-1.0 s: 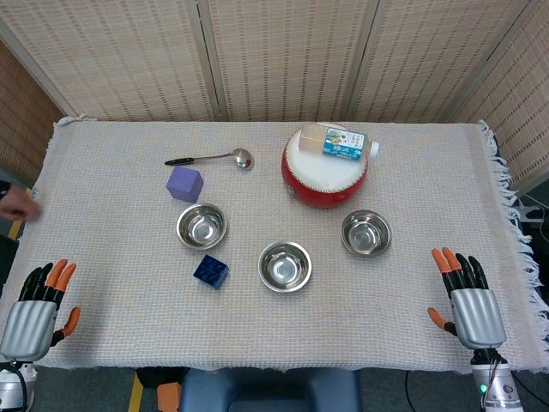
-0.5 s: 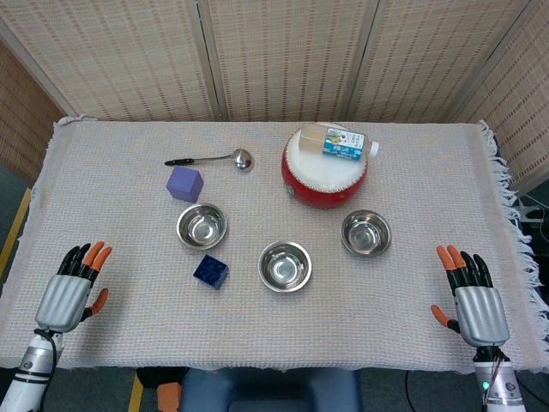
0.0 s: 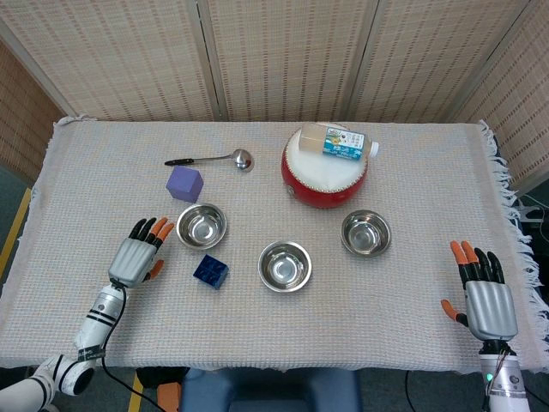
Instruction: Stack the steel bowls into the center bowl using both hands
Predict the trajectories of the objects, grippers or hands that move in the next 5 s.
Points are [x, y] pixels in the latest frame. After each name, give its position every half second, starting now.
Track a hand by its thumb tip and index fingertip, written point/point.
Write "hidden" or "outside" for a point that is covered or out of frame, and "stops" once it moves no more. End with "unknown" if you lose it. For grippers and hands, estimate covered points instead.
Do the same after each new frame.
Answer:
steel bowl: [202, 227] [200, 229] [201, 230] [208, 227] [260, 251] [279, 260] [285, 265] stops
steel bowl: [365, 233] [365, 233] [365, 233] [365, 233] [365, 233] [365, 233] [365, 233] [365, 233] [358, 235] [323, 245] [287, 257]
left robot hand: [161, 261]/[172, 224] [177, 255]/[188, 220] [188, 250]/[197, 214] [194, 238]/[199, 213] [246, 259]/[252, 236] [264, 268]/[273, 244] [239, 284]/[257, 251] [151, 273]/[158, 235] [123, 268]/[123, 228] [107, 271]/[104, 231] [94, 273]/[88, 233]
right robot hand: [443, 300]/[453, 242] [445, 300]/[456, 242] [442, 303]/[453, 243] [438, 307]/[447, 247] [445, 307]/[459, 246] [446, 306]/[462, 244] [430, 300]/[437, 241] [383, 276]/[377, 226] [357, 264]/[356, 217] [322, 268]/[315, 225] [288, 278]/[277, 239]

